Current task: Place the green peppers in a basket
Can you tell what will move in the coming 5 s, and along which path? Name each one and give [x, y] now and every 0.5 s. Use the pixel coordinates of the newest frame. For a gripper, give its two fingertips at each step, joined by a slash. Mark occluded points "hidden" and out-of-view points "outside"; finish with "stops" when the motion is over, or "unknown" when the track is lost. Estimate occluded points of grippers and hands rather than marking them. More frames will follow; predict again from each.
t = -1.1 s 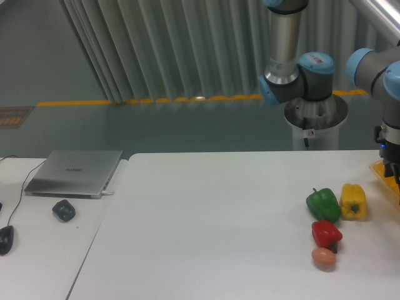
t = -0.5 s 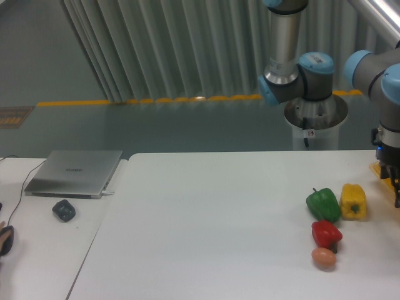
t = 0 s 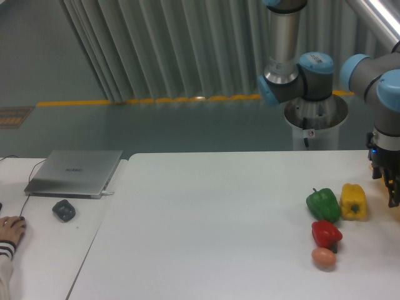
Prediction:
green bell pepper: [323, 206] [323, 206] [323, 206] [323, 206] [323, 206] [323, 206] [323, 206] [323, 206] [323, 206] [324, 204] [325, 192]
gripper: [393, 204]/[377, 178] [389, 198]/[369, 174] [365, 200]/[343, 178] [336, 201]/[326, 176] [325, 204]/[329, 177] [324, 204]/[336, 178] [320, 205]/[334, 180] [315, 208]/[330, 183] [317, 212]/[330, 189] [321, 210]/[328, 197] [313, 192]/[320, 179]

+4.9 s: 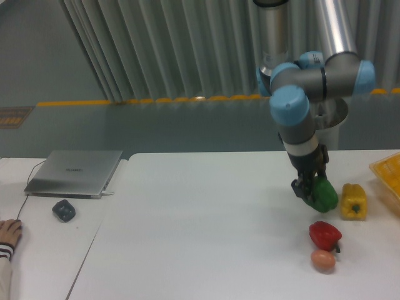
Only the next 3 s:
green bell pepper: [321, 194] [343, 182] hidden hidden hidden hidden hidden
gripper: [312, 195]/[319, 182] [365, 180]/[369, 166] outside outside outside outside outside/[393, 188]

